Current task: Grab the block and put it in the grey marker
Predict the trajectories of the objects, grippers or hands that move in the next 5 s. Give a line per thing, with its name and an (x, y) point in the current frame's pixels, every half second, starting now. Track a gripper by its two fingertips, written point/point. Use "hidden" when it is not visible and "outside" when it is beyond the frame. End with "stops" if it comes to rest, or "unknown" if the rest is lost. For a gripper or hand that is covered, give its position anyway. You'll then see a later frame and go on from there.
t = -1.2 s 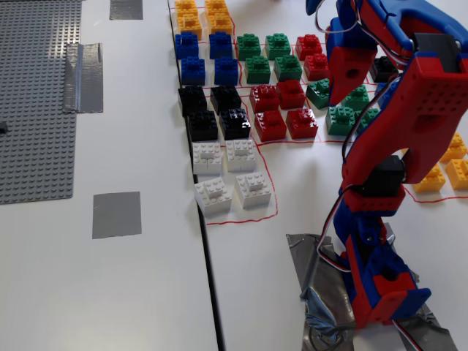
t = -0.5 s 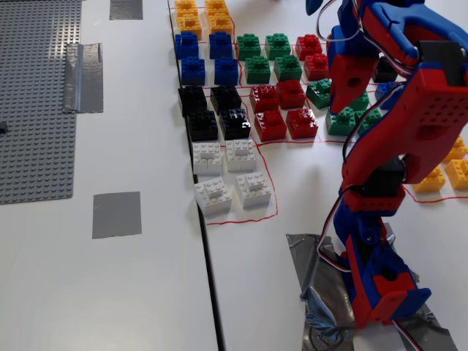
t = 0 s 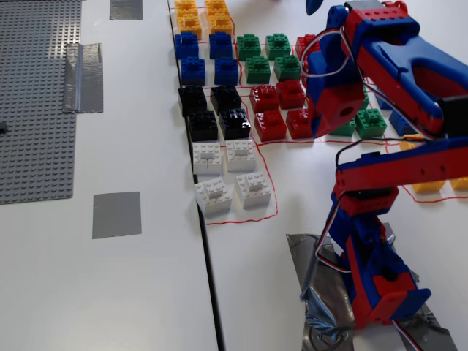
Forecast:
white block: (253, 189) (253, 189) (253, 189) (253, 189) (253, 191) (252, 192) (250, 179) (244, 145) (207, 144) (144, 195) (124, 209)
red and blue gripper: (308, 121)/(315, 137) (263, 126)/(295, 164) (235, 132)/(268, 175) (242, 155)/(273, 193) (244, 170)/(271, 202) (241, 178)/(264, 206) (239, 165)/(263, 192) (231, 135)/(259, 158) (190, 139)/(224, 153) (124, 197)/(162, 198) (103, 213)/(147, 210)

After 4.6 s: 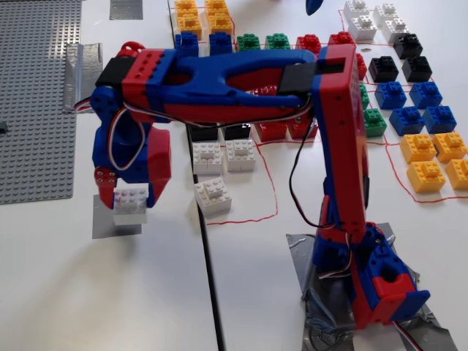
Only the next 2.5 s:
white block: (131, 205) (123, 210) (114, 214) stops
red and blue gripper: (110, 208)/(150, 207) (102, 214)/(147, 211) (93, 219)/(143, 215) (74, 204)/(131, 203) (75, 168)/(126, 172) (161, 118)/(169, 122)

